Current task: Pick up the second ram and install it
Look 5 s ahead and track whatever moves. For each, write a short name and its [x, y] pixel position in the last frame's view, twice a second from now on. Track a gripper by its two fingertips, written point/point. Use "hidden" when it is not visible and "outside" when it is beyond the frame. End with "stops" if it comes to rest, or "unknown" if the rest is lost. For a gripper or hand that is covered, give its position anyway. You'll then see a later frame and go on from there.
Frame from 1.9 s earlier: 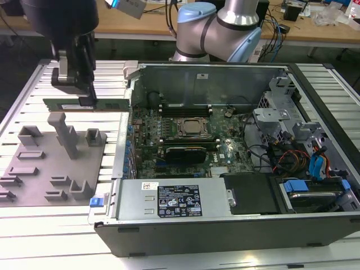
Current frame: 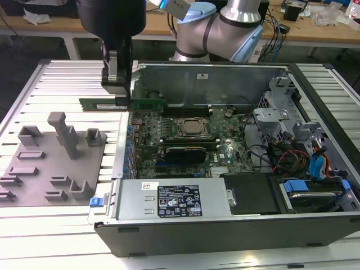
green RAM stick: [122, 105] [131, 105] [140, 105] [147, 105] [154, 105] [161, 105] [167, 106] [172, 106] [176, 105] [182, 104] [196, 103]
black robot gripper: [121, 105]/[122, 103] [131, 105]/[131, 103] [141, 105]/[141, 103] [149, 105]/[149, 103] [155, 105]/[155, 103] [162, 106]/[162, 103] [169, 106]/[169, 104] [174, 107]/[174, 105] [179, 105]/[179, 103] [184, 105]/[184, 103] [199, 103]/[199, 101]

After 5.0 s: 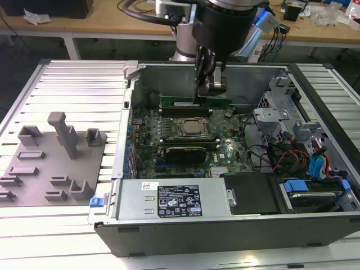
green RAM stick: [196, 103] [205, 103] [213, 104] [218, 105] [223, 106] [227, 108] [228, 109] [226, 111] [225, 113] [224, 114] [222, 115]
black robot gripper: [199, 103]/[199, 101] [208, 104]/[208, 102] [215, 105]/[215, 102] [220, 106]/[220, 104] [225, 107]/[225, 105] [230, 109]/[230, 107] [230, 110]/[230, 108] [229, 112]/[229, 110] [228, 114]/[228, 111] [227, 115]/[227, 113] [225, 116]/[224, 114]

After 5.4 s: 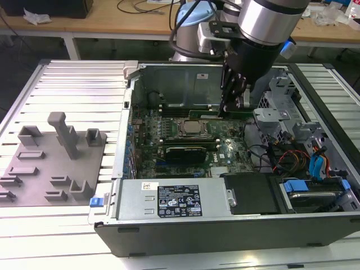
green RAM stick: [220, 115] [218, 117] [217, 119] [217, 121] [216, 124] [215, 126] [215, 127] [214, 129] [212, 130] [206, 131] [197, 130]
black robot gripper: [223, 116]/[222, 114] [221, 118]/[220, 116] [220, 121]/[219, 118] [219, 123]/[218, 120] [218, 125]/[218, 123] [217, 127]/[217, 125] [217, 129]/[216, 127] [217, 130]/[216, 128] [215, 131]/[214, 129] [208, 131]/[208, 130] [200, 131]/[200, 129]

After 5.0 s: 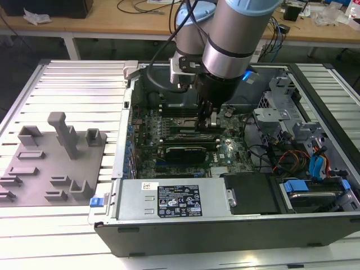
green RAM stick: [197, 130] [195, 133] [193, 135] [193, 136] [192, 137] stops
black robot gripper: [200, 131]/[200, 129] [197, 133]/[197, 132] [195, 135]/[195, 134] [194, 137]/[194, 135] [194, 138]/[194, 136] stops

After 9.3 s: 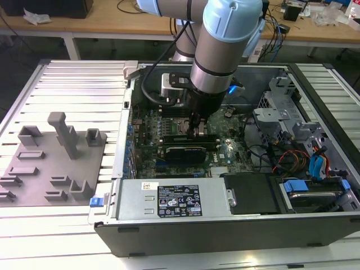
black robot gripper: [191, 139]/[191, 137] [191, 139]/[191, 138] [191, 139]/[191, 137] [191, 137]/[191, 133] [192, 129]/[192, 125] [193, 121]/[193, 117] [193, 121]/[193, 117] [202, 123]/[201, 119] [207, 126]/[206, 123] [209, 130]/[208, 128] [208, 133]/[207, 131]

